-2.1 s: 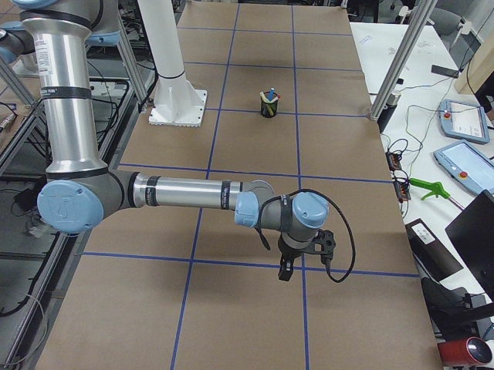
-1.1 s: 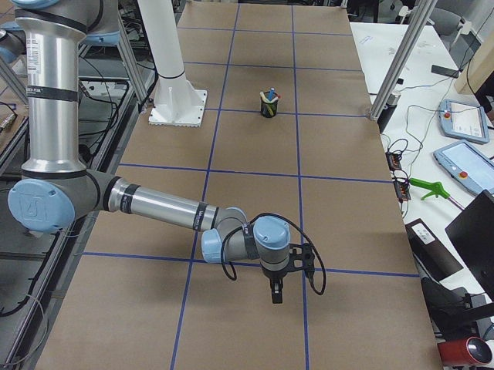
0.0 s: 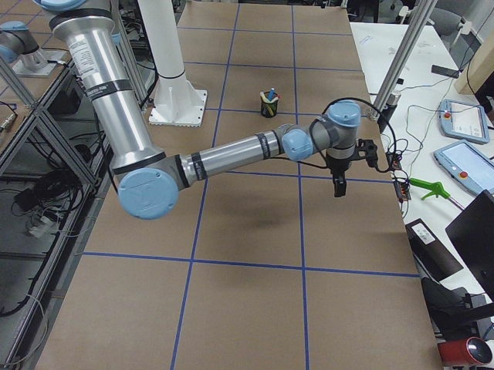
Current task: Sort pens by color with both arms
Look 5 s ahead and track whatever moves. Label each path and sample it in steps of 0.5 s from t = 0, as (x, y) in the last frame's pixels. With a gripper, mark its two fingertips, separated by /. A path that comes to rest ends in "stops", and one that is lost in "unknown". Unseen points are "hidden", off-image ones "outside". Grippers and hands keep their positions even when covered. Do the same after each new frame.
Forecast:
robot's right gripper: (332, 175)/(336, 196) (344, 135)/(353, 150) (312, 93)/(324, 105) (292, 75)/(304, 84) (284, 78)/(295, 85) (274, 80)/(284, 86) (266, 87)/(276, 93) (266, 89)/(275, 94) (269, 88)/(276, 92) (269, 90)/(276, 93) (271, 91)/(274, 93)

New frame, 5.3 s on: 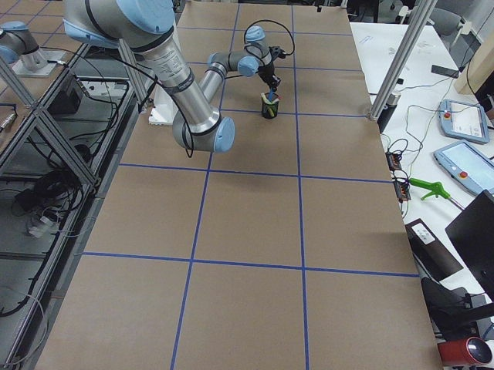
blue marker: (270, 102) (275, 95) (280, 95) (286, 109) (292, 122) (295, 133) (294, 139) (295, 136) (296, 133) (297, 133) (298, 137)
robot's left gripper: (315, 7)/(318, 12) (316, 7)/(318, 12) (318, 6)/(321, 11) (315, 9)/(320, 13) (300, 21)/(308, 26) (286, 43)/(297, 48) (271, 68)/(285, 73) (272, 88)/(288, 92) (267, 97)/(282, 100) (267, 100)/(279, 102) (271, 100)/(280, 102)
robot's right gripper: (273, 90)/(275, 91) (277, 85)/(280, 86) (285, 72)/(287, 73) (298, 71)/(300, 72) (306, 108)/(307, 111) (307, 137)/(307, 140) (302, 125)/(302, 128) (303, 127)/(303, 129) (308, 129)/(308, 131) (309, 127)/(309, 133) (315, 125)/(314, 136)

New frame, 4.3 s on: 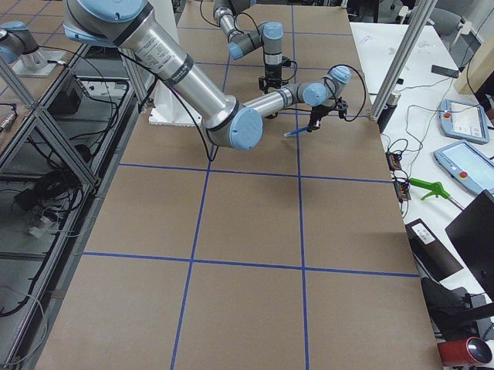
white marker with red cap: hidden hidden hidden hidden (280, 100) (279, 93) (286, 93) (295, 95) hidden hidden hidden
black mesh pen cup: (270, 106) (271, 106) (274, 106) (279, 106) (283, 106) (283, 106) (283, 106) (283, 106) hidden hidden hidden
robot's left gripper: (267, 99)/(280, 102) (269, 100)/(279, 102) (273, 99)/(281, 101) (277, 99)/(280, 100) (277, 99)/(280, 99) (274, 89)/(277, 90) (272, 78)/(275, 79) (289, 84)/(291, 84) (300, 101)/(302, 102) (305, 108)/(306, 109) (299, 114)/(299, 115)
robot's right gripper: (308, 128)/(308, 131) (310, 124)/(310, 135) (328, 133)/(325, 146) (354, 145)/(348, 161) (356, 154)/(347, 170) (354, 153)/(345, 168) (358, 153)/(348, 169) (362, 158)/(353, 175) (356, 160)/(349, 177) (344, 160)/(338, 178) (342, 161)/(336, 179)

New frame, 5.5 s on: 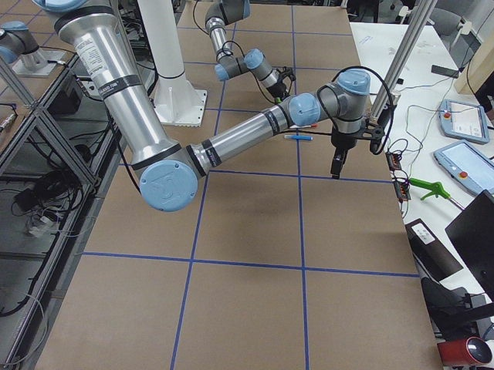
robot's left gripper: (295, 108)/(297, 115) (292, 91)/(293, 98) (289, 57)/(290, 64) (284, 44)/(285, 52) (283, 34)/(286, 42) (287, 24)/(289, 32) (288, 19)/(290, 27) (290, 17)/(291, 24) (290, 22)/(290, 29) stops
robot's right gripper: (342, 160)/(336, 178) (341, 159)/(335, 177) (341, 158)/(335, 176) (339, 158)/(332, 177) (328, 144)/(322, 161) (311, 110)/(310, 125) (290, 88)/(295, 101) (271, 77)/(279, 87) (260, 86)/(269, 94) (264, 87)/(273, 94) (269, 85)/(278, 92)

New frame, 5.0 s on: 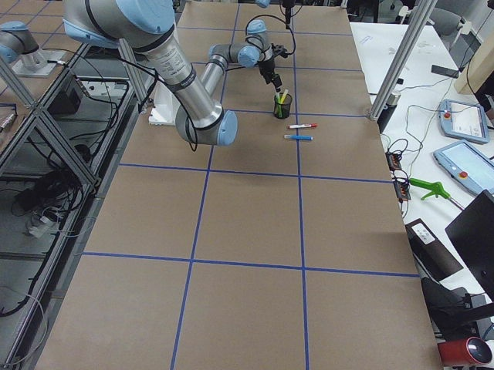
green highlighter: (279, 104) (279, 104) (279, 104) (279, 104) (279, 104) (279, 104) (279, 104) (279, 104) (280, 103) (281, 103) (290, 92)
robot's right gripper: (269, 85)/(278, 92) (271, 85)/(281, 92) (273, 90)/(282, 96) (274, 91)/(282, 96) (274, 92)/(281, 97) (275, 93)/(281, 97) (275, 93)/(281, 97) (277, 93)/(282, 96) (279, 93)/(282, 95) (281, 92)/(283, 93) (283, 91)/(285, 92)

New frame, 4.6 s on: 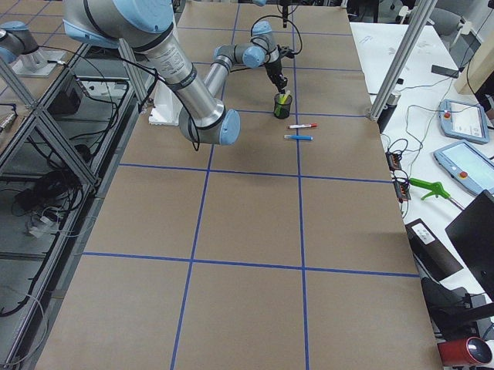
green highlighter: (281, 103) (292, 90) (303, 78) (312, 83) (320, 105) (328, 125) (320, 119) (315, 115) (313, 116) (314, 112) (315, 108)
robot's left gripper: (284, 22)/(284, 28) (290, 21)/(293, 26) (295, 25)/(302, 31) (290, 41)/(299, 47) (292, 58)/(304, 65) (291, 76)/(302, 85) (289, 89)/(294, 96) (286, 92)/(290, 98) (285, 94)/(289, 99) (287, 95)/(288, 97) (289, 89)/(290, 91)
robot's right gripper: (281, 92)/(283, 93) (283, 90)/(285, 91) (298, 65)/(300, 67) (326, 63)/(327, 65) (340, 93)/(340, 96) (342, 120)/(340, 123) (332, 113)/(331, 116) (328, 110)/(327, 113) (327, 110)/(327, 113) (330, 104)/(330, 107) (327, 98)/(327, 101)

